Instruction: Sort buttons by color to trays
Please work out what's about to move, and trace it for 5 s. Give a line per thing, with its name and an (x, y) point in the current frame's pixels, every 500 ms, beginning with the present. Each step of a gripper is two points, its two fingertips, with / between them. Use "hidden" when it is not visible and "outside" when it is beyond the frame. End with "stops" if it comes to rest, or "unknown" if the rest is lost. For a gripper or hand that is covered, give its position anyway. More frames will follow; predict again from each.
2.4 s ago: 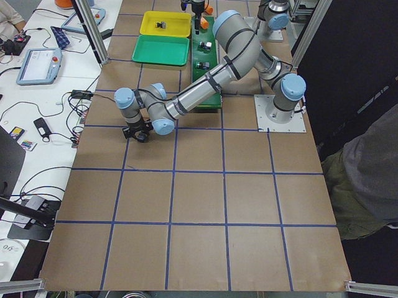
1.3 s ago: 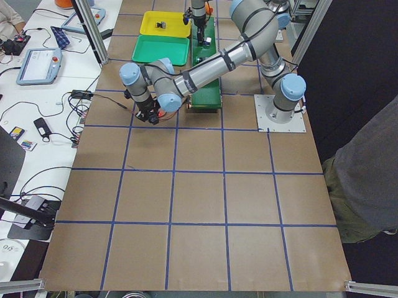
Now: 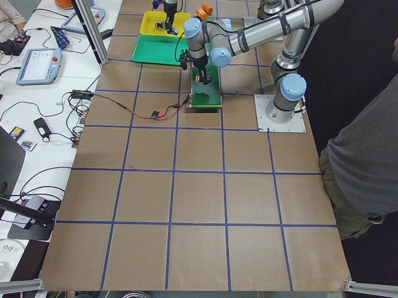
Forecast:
green push button: (172, 30) (168, 36) (163, 41) (160, 44) stops
green push button: hidden hidden hidden hidden (202, 48) (202, 46) (202, 44) (202, 42) (201, 40) (196, 39) (180, 39)
yellow push button: (203, 79) (204, 78) (204, 77) (205, 76) (205, 74) (204, 71) (204, 69) (204, 66) (204, 65) (204, 63) (204, 61)
robot's left gripper: (205, 85)/(204, 79) (209, 81)/(208, 76) (204, 81)/(201, 71) (201, 71)/(198, 59) (200, 58)/(196, 46) (198, 53)/(194, 41) (201, 53)/(198, 42) (200, 52)/(197, 39) (197, 49)/(195, 36) stops
robot's right gripper: (170, 34)/(172, 31) (160, 44)/(164, 38) (166, 35)/(171, 28) (186, 17)/(190, 9) (196, 21)/(200, 12) (198, 26)/(201, 18) (198, 36)/(200, 29) (200, 43)/(202, 35) (200, 44)/(202, 38) (198, 39)/(199, 36) (180, 29)/(182, 26)

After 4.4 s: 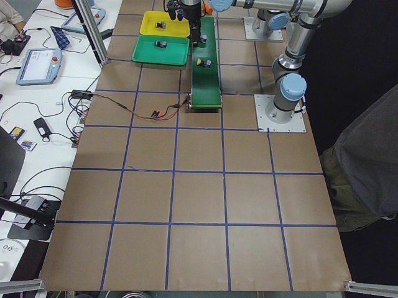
green push button: (201, 39) (185, 39) (169, 39) (164, 44) (162, 50) stops
yellow push button: (204, 63) (204, 61) (203, 59) (203, 58) (203, 56) (203, 54) (203, 51) (203, 49) (203, 47) (203, 45) (203, 43)
robot's right gripper: (199, 41)/(200, 38) (187, 31)/(189, 28) (167, 36)/(168, 33) (162, 48)/(165, 43) (173, 32)/(177, 25) (193, 20)/(196, 12) (194, 23)/(197, 15) (193, 22)/(197, 14) (196, 28)/(199, 20) (197, 38)/(200, 30) (198, 44)/(201, 36)

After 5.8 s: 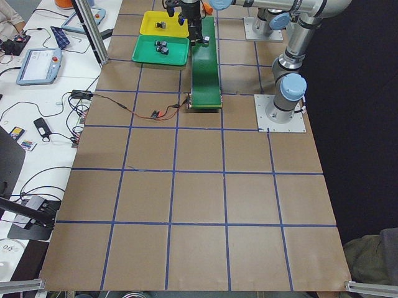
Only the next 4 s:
yellow push button: (203, 40) (187, 30) (172, 19) (163, 18) (161, 29) stops
robot's right gripper: (201, 43)/(202, 39) (192, 32)/(193, 28) (172, 12)/(173, 10) (163, 25)/(164, 22) (169, 21)/(172, 13) outside outside outside outside

